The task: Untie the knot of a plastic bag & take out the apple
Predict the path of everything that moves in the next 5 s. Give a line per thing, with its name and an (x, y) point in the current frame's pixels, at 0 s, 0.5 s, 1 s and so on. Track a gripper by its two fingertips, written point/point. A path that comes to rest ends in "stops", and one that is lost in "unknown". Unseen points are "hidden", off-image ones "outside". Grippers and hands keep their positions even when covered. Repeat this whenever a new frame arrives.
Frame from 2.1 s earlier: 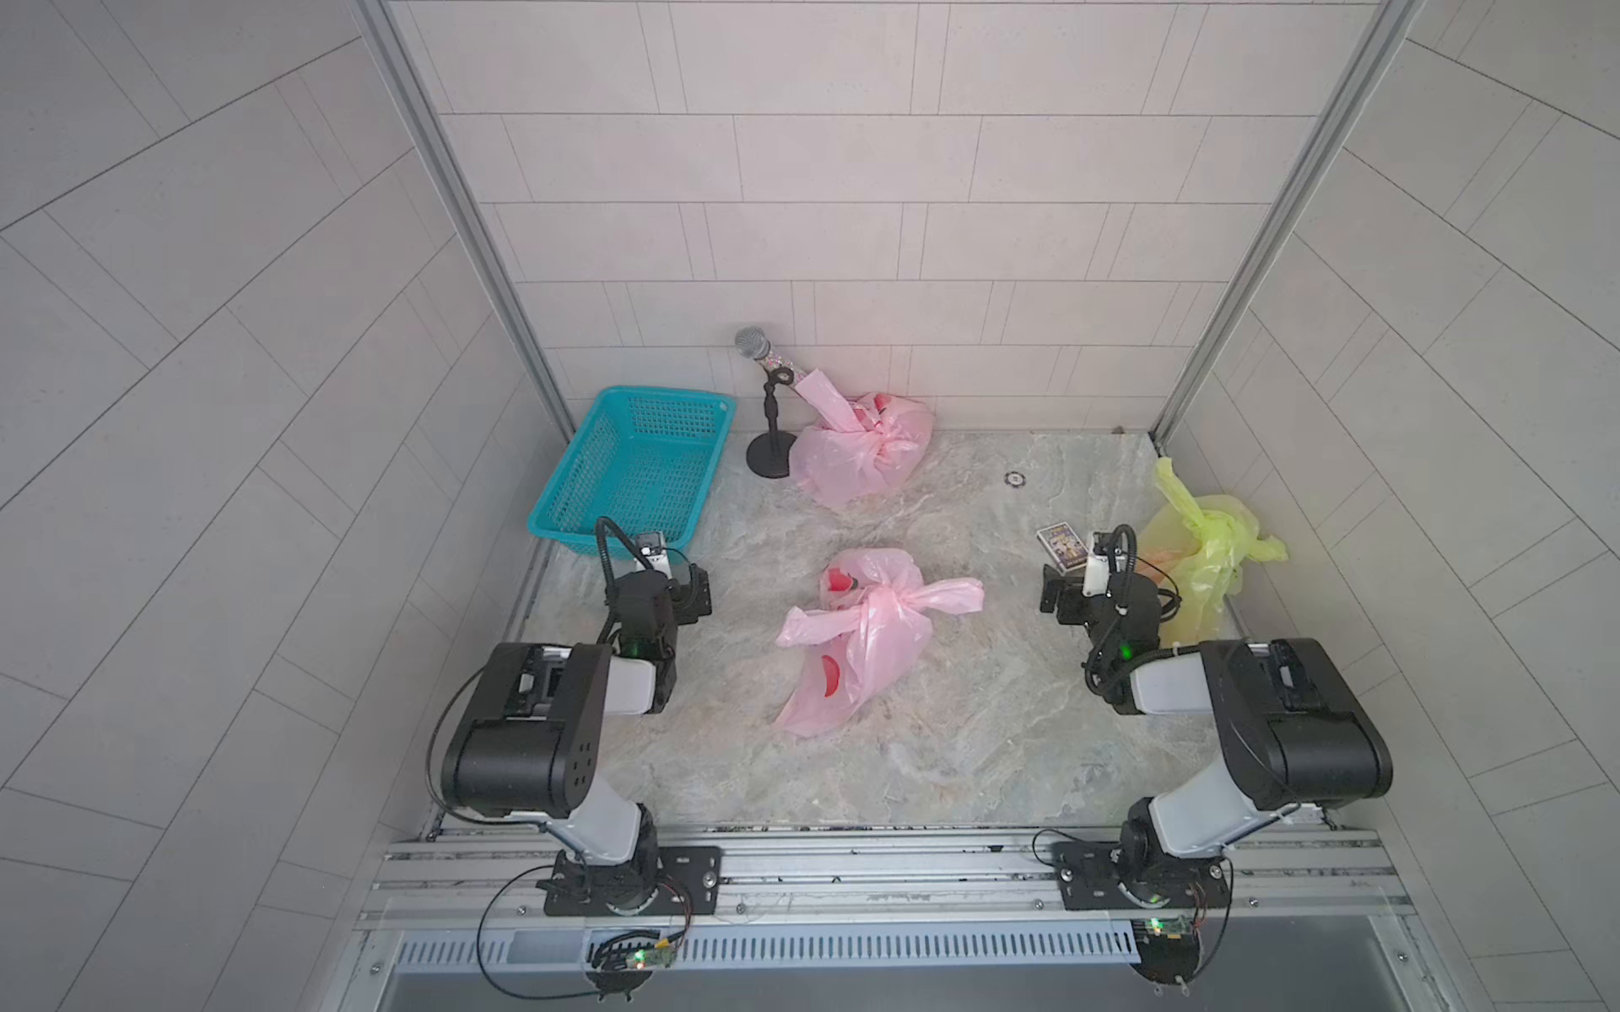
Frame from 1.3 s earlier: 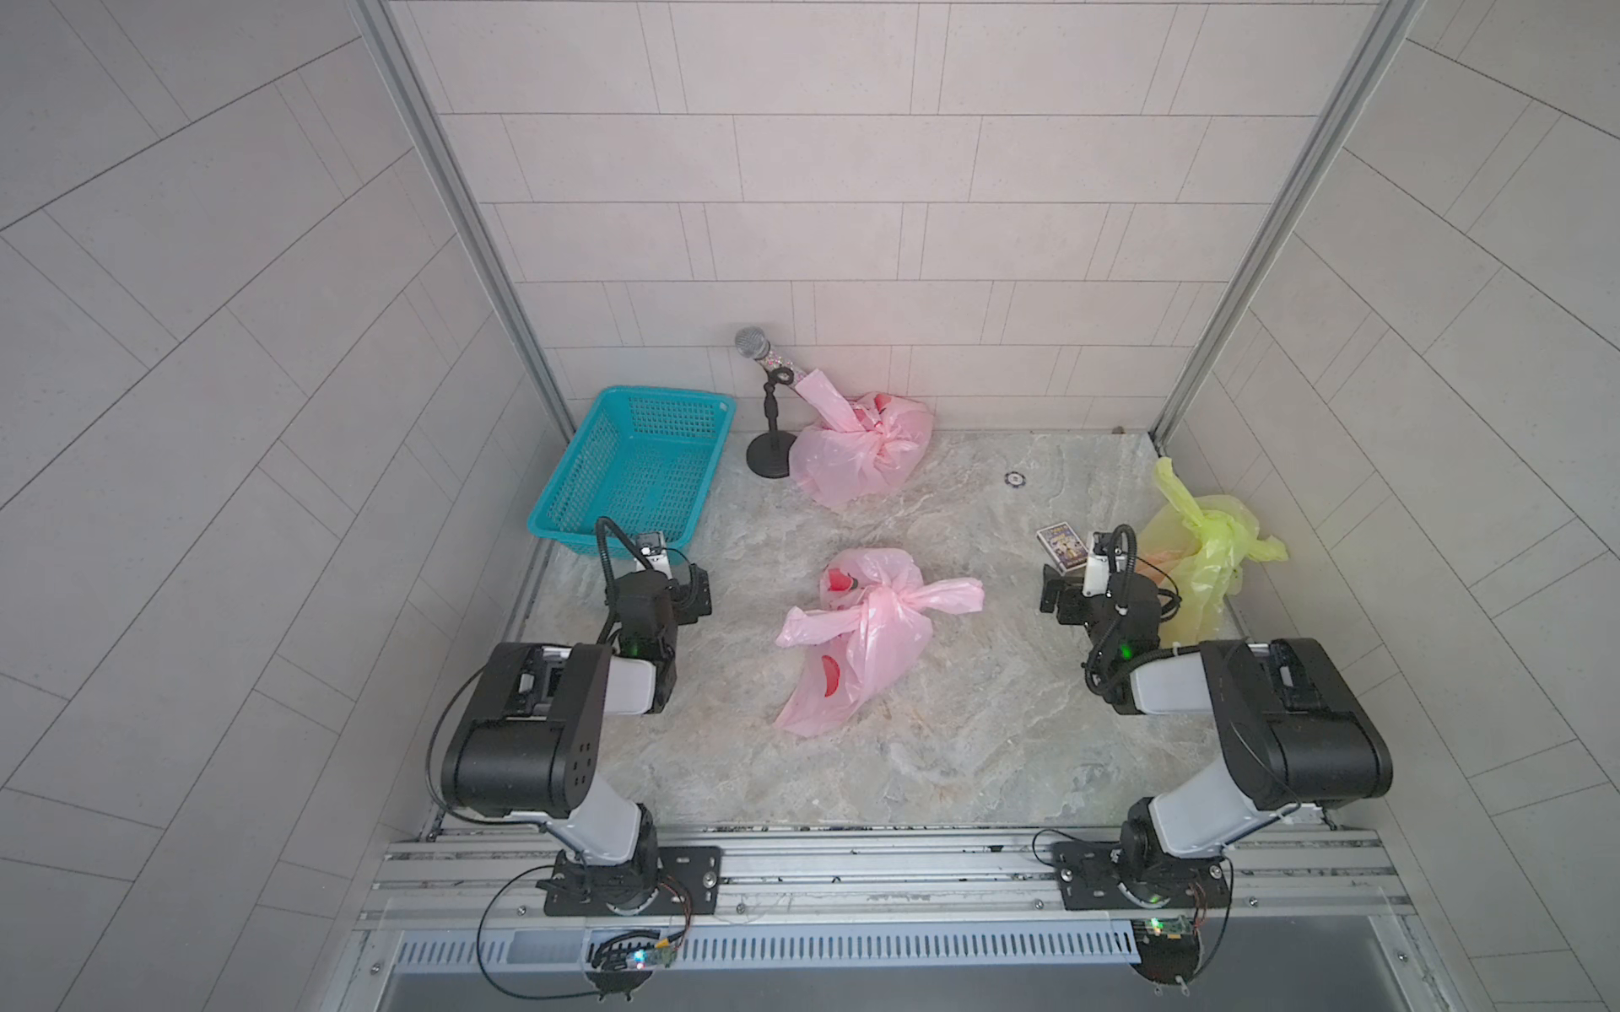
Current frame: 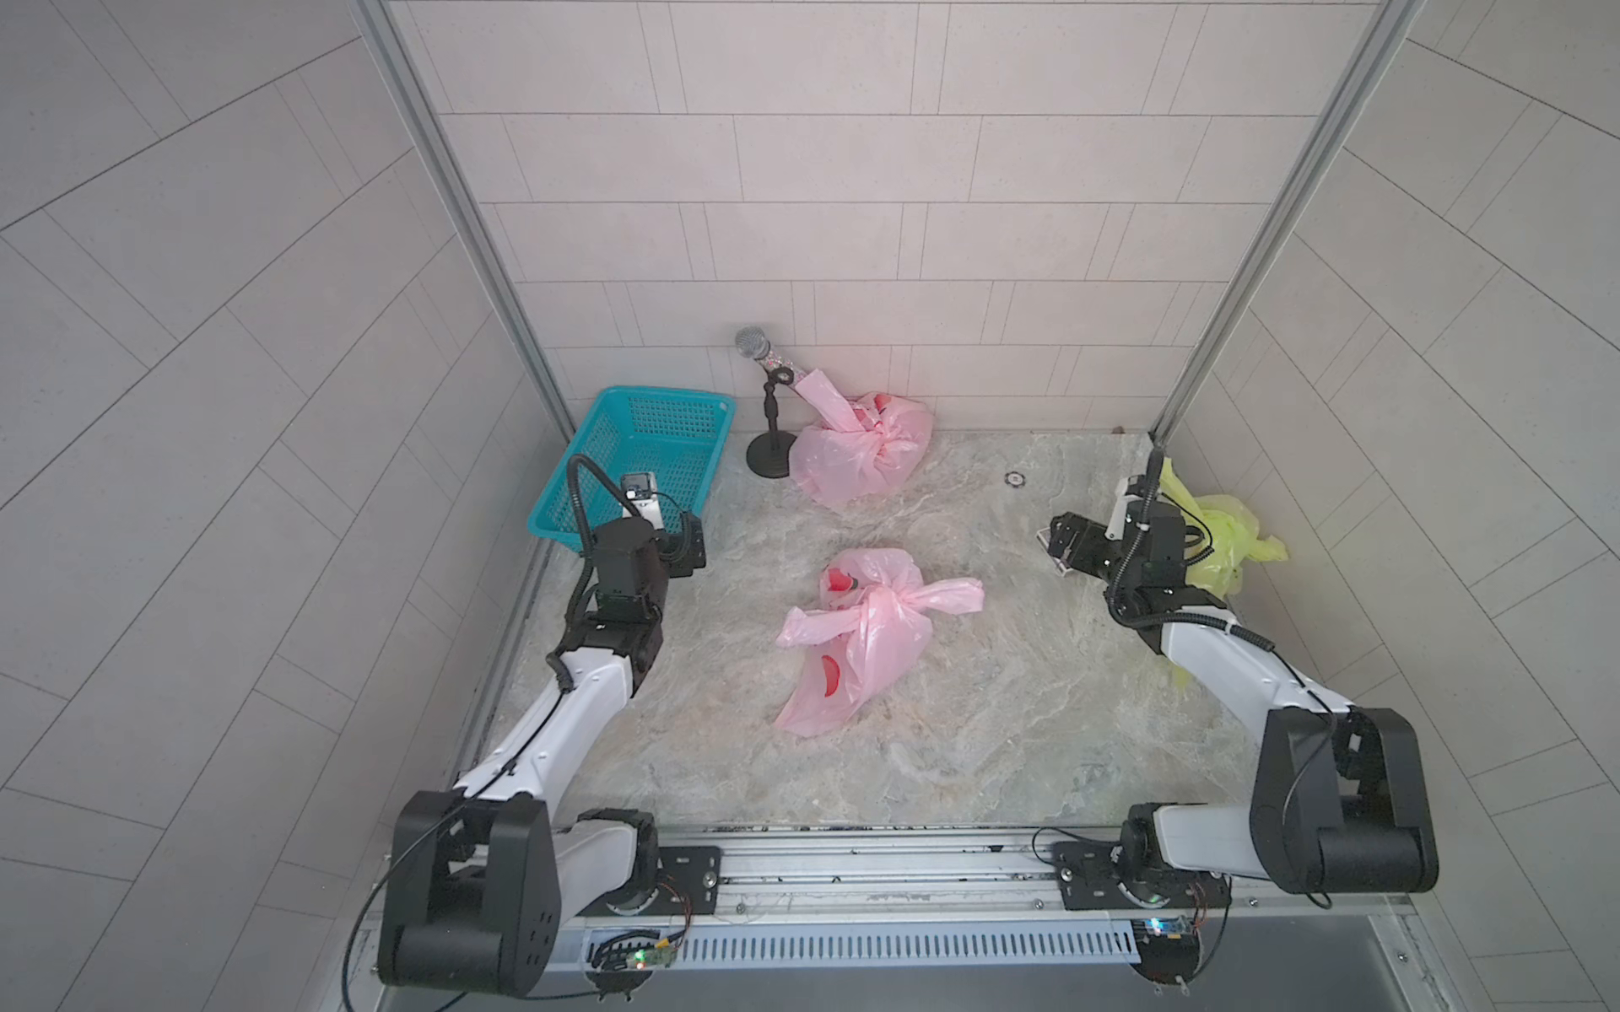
pink plastic bag: (863, 632) (863, 632) (863, 632) (861, 640) (867, 611) (886, 616) (891, 626) (899, 629) (897, 622) (886, 614) (886, 614)
left gripper: (663, 521)/(694, 516) (795, 509)/(830, 511) (886, 625)/(914, 635) (878, 627)/(899, 638) (878, 592)/(890, 600) (880, 616)/(888, 624) (874, 632)/(881, 639) (857, 621)/(864, 626) (815, 599)/(822, 604) (787, 578)/(799, 580) (807, 561)/(827, 562)
right gripper: (1048, 539)/(1066, 516) (959, 539)/(969, 519) (962, 546)/(972, 524) (962, 552)/(972, 529) (949, 530)/(961, 512) (910, 541)/(922, 525) (903, 594)/(914, 574) (921, 611)/(930, 599) (952, 617)/(956, 609) stops

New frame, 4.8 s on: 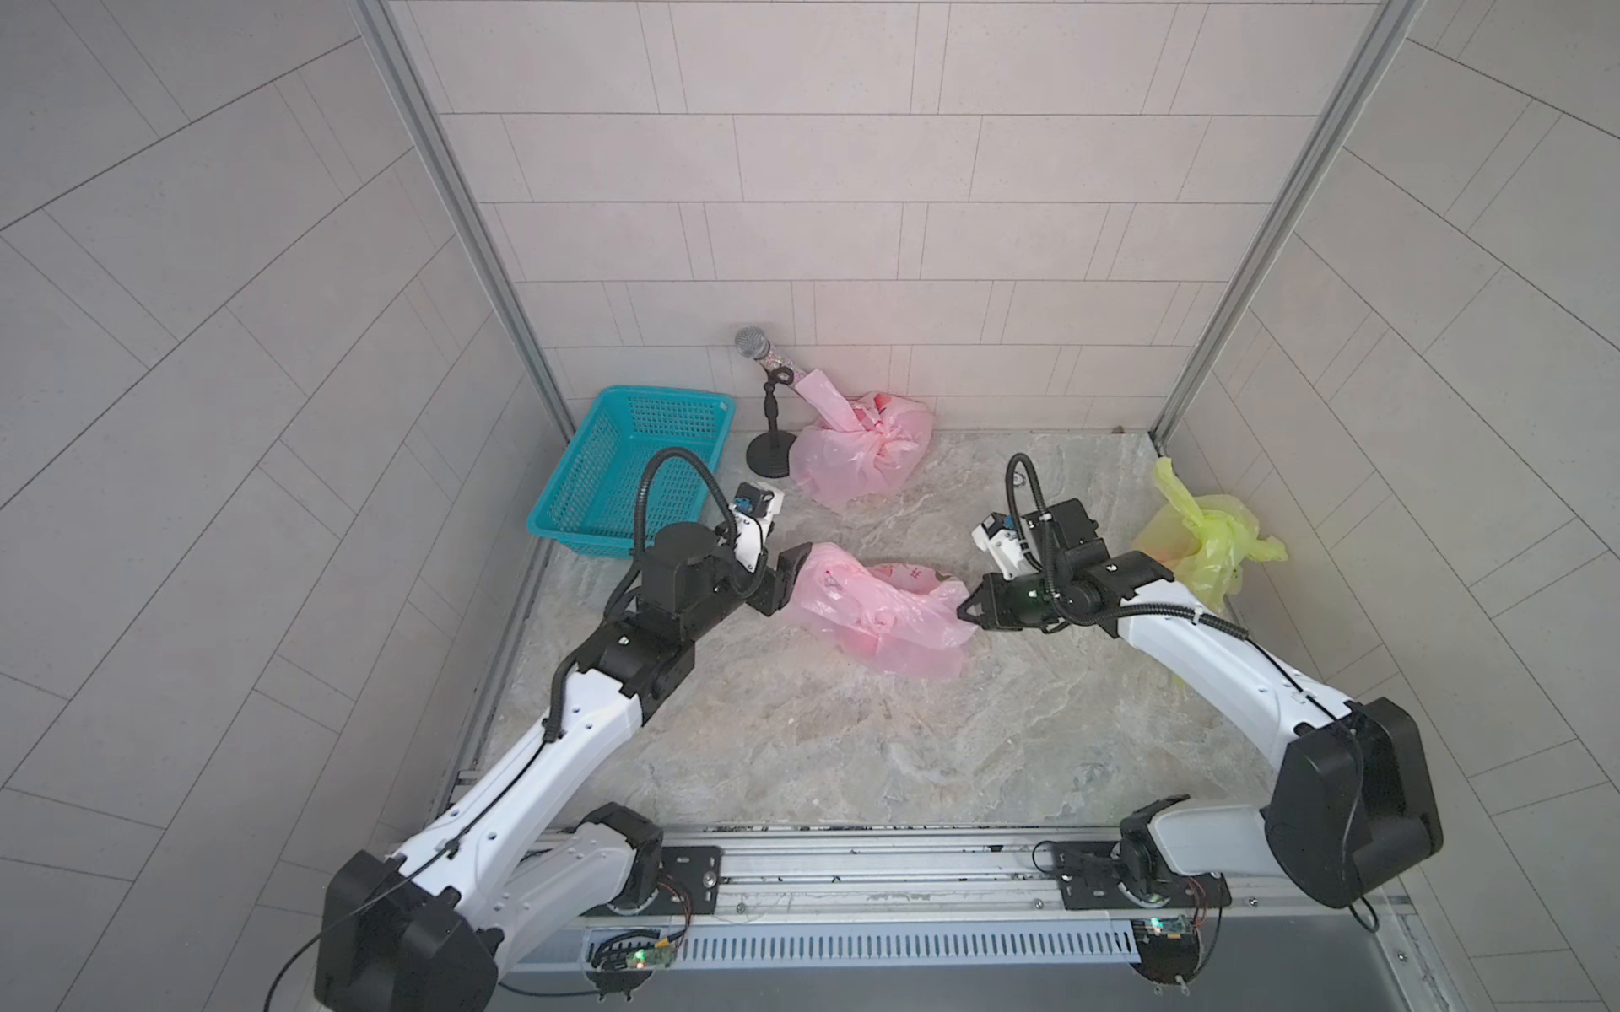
pink plastic bag: (886, 610) (886, 620) (888, 622) (896, 625) (899, 617) (886, 597) (878, 580) (874, 565) (879, 566) (877, 553) (876, 549)
left gripper: (790, 549)/(813, 546) (833, 579)/(848, 584) (833, 605)/(848, 605) (830, 620)/(840, 620) (815, 592)/(823, 597) (810, 538)/(817, 541) (815, 504)/(823, 508) (828, 485)/(835, 489) (836, 456)/(858, 466) (803, 483)/(839, 489) (863, 579)/(883, 582)
right gripper: (957, 615)/(962, 607) (962, 638)/(964, 630) (959, 640)/(962, 632) (959, 640)/(962, 632) (980, 632)/(982, 625) (972, 596)/(973, 583) (964, 605)/(963, 589) (954, 643)/(951, 625) (958, 658)/(957, 647) (941, 640)/(941, 630) (934, 638)/(934, 627)

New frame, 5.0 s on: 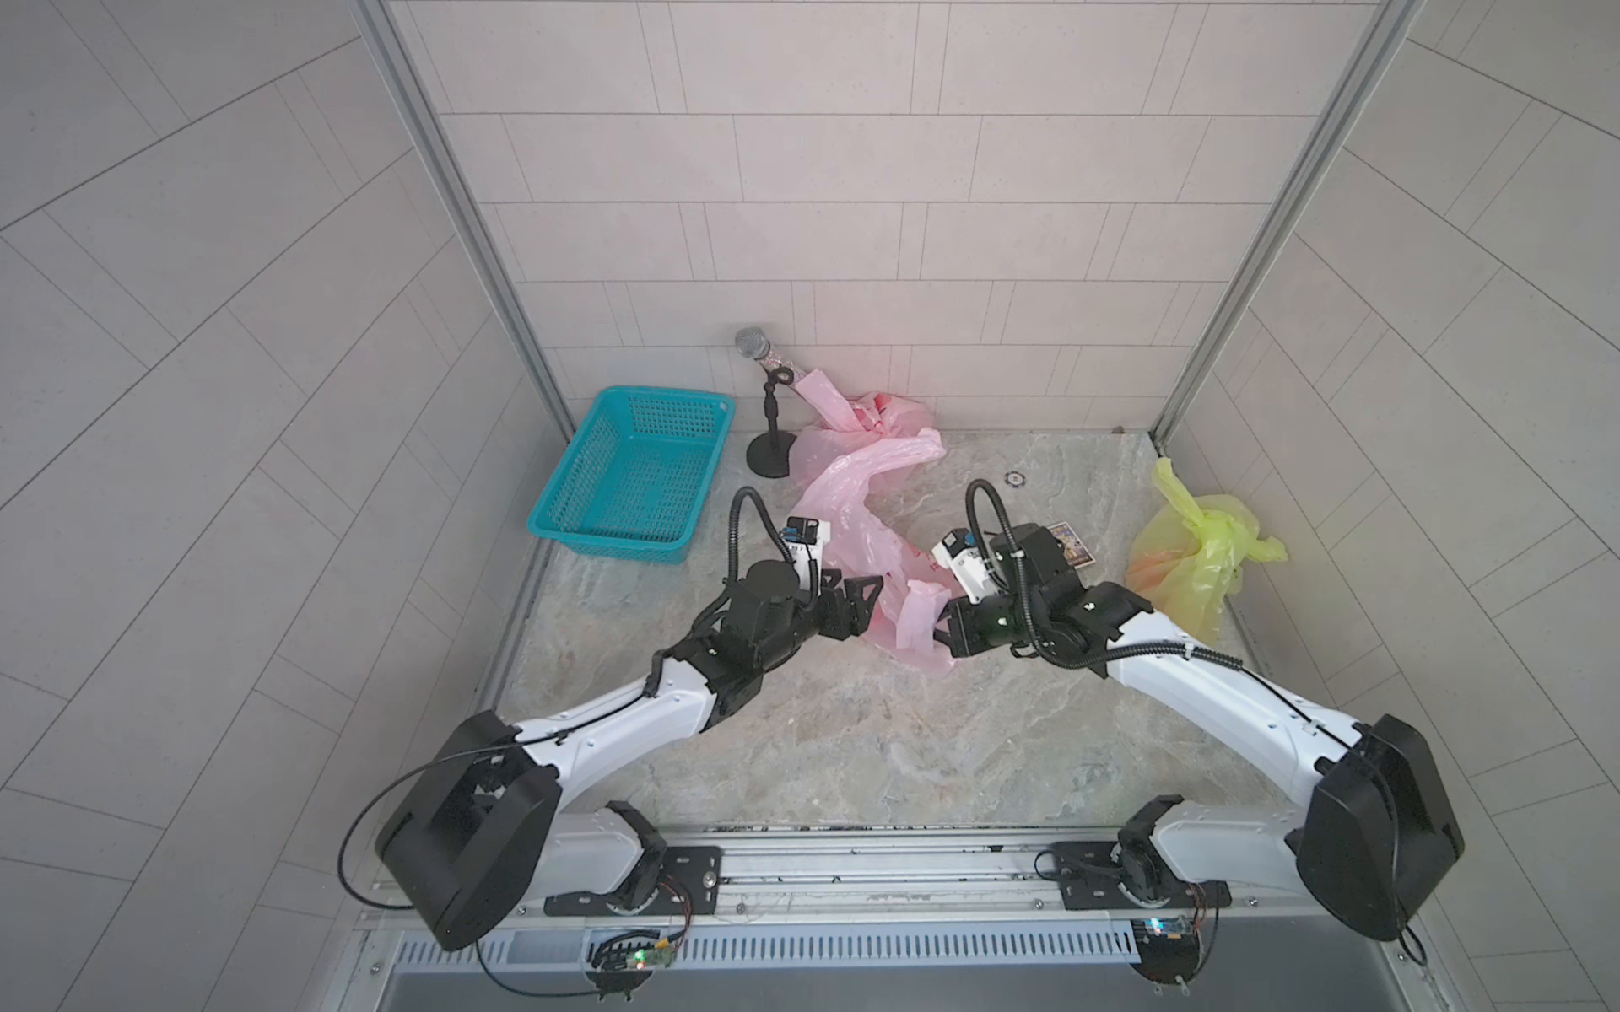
left gripper: (863, 579)/(883, 582) (873, 567)/(883, 572) (873, 576)/(880, 581) (872, 584)/(878, 589) (868, 587)/(875, 592) (860, 587)/(865, 592) (829, 577)/(834, 582) (755, 562)/(761, 567) (758, 573)/(766, 580) (793, 575)/(808, 588) (801, 556)/(822, 561)
right gripper: (934, 638)/(934, 627) (942, 650)/(942, 640) (935, 617)/(935, 604) (912, 597)/(913, 581) (887, 592)/(889, 576) (896, 581)/(897, 568) (927, 557)/(927, 547) (997, 537)/(999, 529) (999, 558)/(1001, 550) (970, 547)/(970, 539) (948, 530)/(951, 523)

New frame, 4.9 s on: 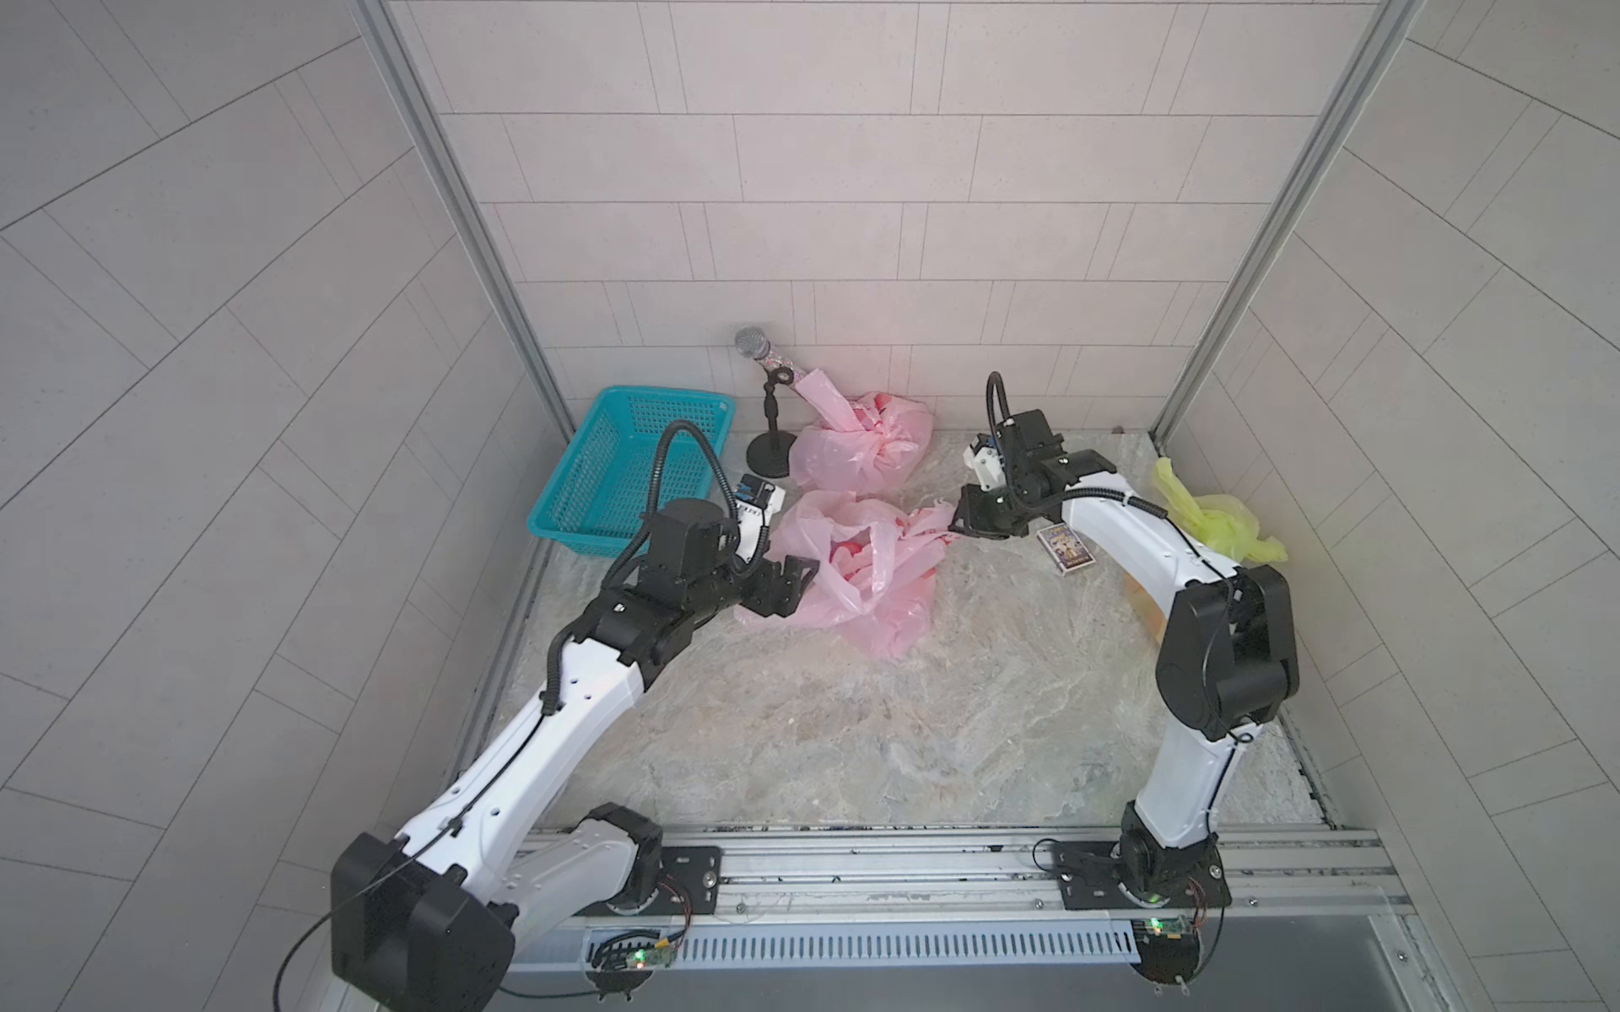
left gripper: (795, 559)/(818, 564) (824, 544)/(840, 550) (849, 525)/(858, 533) (852, 493)/(860, 501) (845, 482)/(852, 490) (831, 484)/(839, 492) (818, 493)/(826, 501) (807, 511)/(815, 519) stops
right gripper: (949, 529)/(952, 521) (945, 536)/(948, 528) (940, 540)/(943, 531) (932, 534)/(938, 519) (899, 546)/(907, 528) (850, 570)/(857, 552) (845, 616)/(851, 599) (906, 696)/(909, 681) (910, 691)/(912, 678) stops

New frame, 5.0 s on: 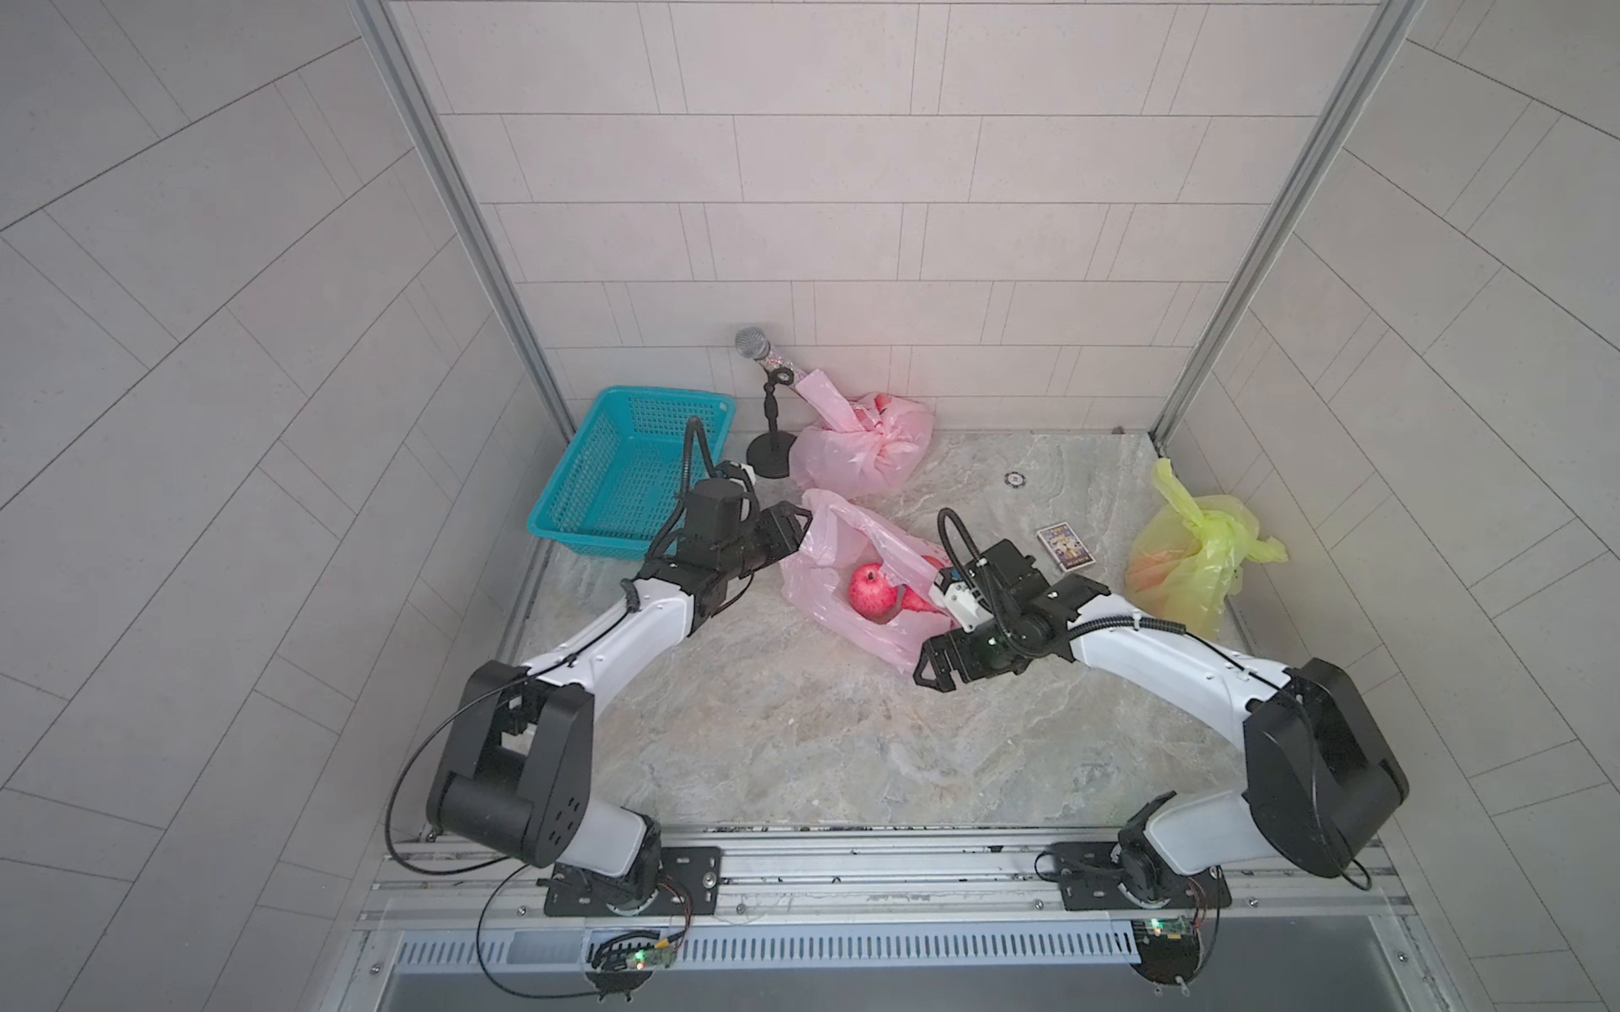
pink plastic bag: (863, 582) (869, 596) (877, 607) (887, 604) (893, 597) (897, 594) (899, 594) (901, 599) (897, 593) (885, 577) (875, 586)
left gripper: (800, 506)/(813, 516) (758, 490)/(773, 500) (799, 508)/(815, 516) (865, 591)/(877, 597) (876, 658)/(886, 663) (869, 677)/(879, 682) (885, 622)/(895, 627) (895, 578)/(903, 583) (863, 527)/(871, 532) (828, 507)/(835, 514) (812, 527)/(816, 537)
right gripper: (916, 683)/(919, 670) (915, 656)/(919, 643) (894, 616)/(901, 604) (891, 571)/(898, 560) (915, 544)/(920, 535) (935, 531)/(940, 523) (926, 531)/(931, 523) (922, 544)/(927, 533) (915, 568)/(920, 553) (921, 600)/(925, 583) (937, 652)/(935, 638)

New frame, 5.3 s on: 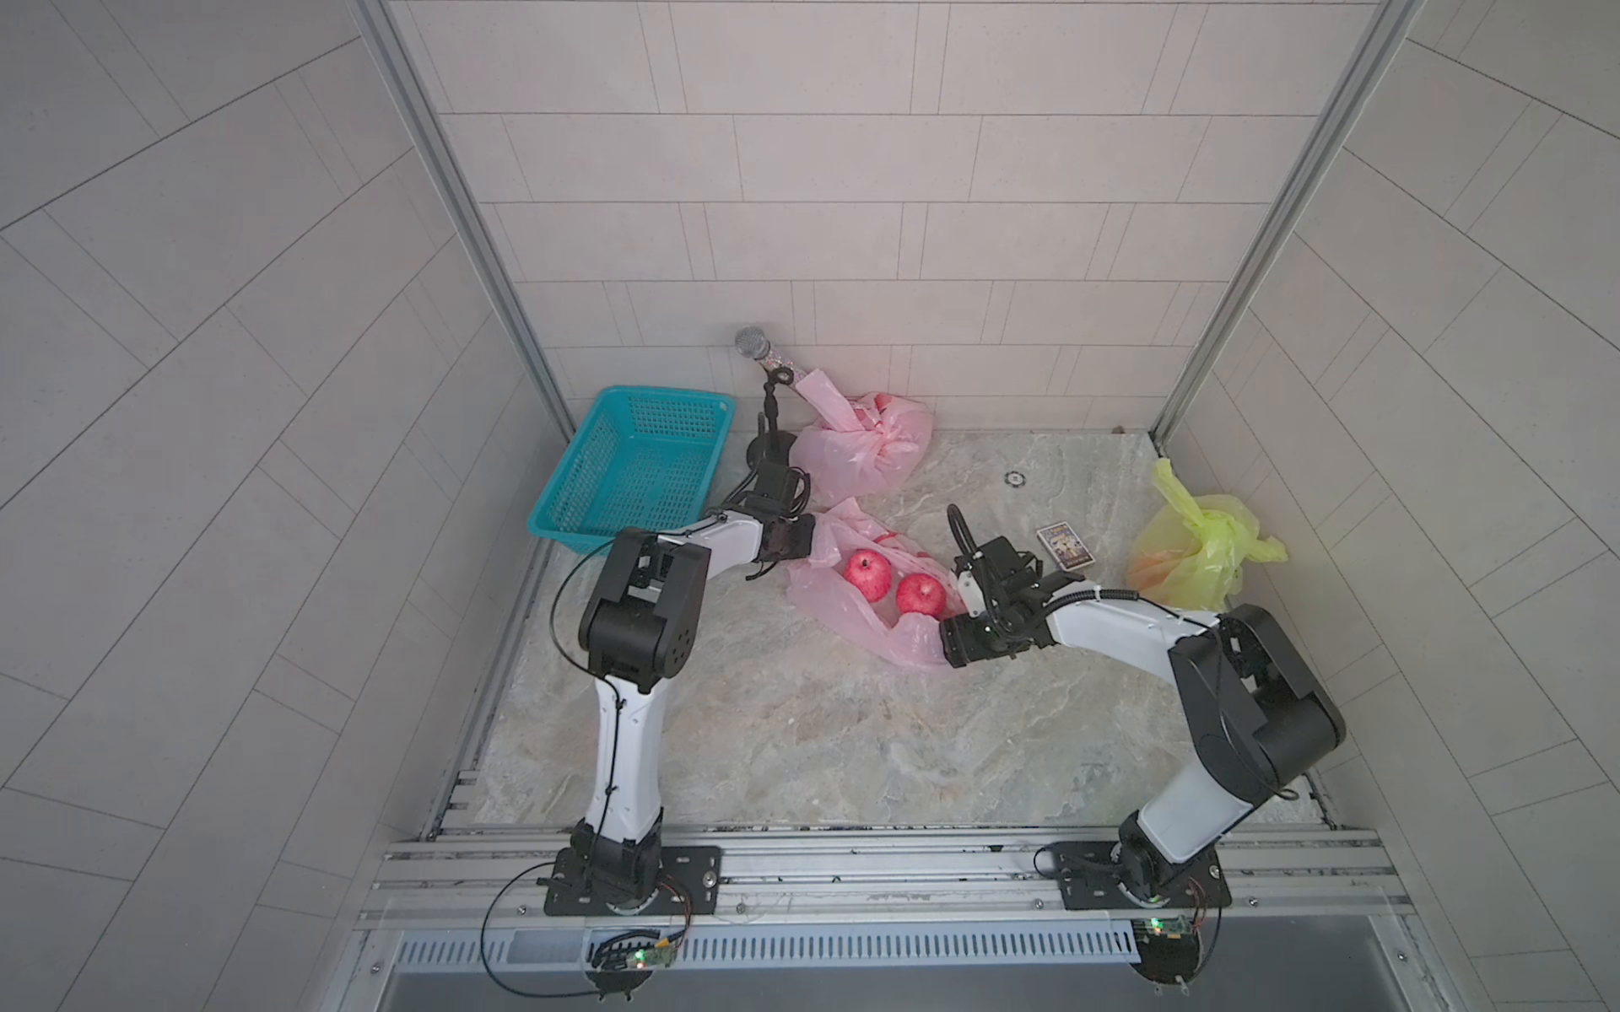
left gripper: (807, 529)/(810, 539) (802, 536)/(807, 546) (812, 509)/(823, 523) (836, 514)/(856, 514) (875, 584)/(903, 567) (852, 582)/(890, 571) (848, 582)/(899, 579) (848, 585)/(896, 584) (853, 589)/(895, 585) (872, 598)/(902, 578) (874, 567)/(898, 544)
right gripper: (949, 658)/(947, 645) (939, 643)/(937, 627) (928, 634)/(928, 615) (931, 620)/(931, 600) (946, 600)/(949, 579) stops

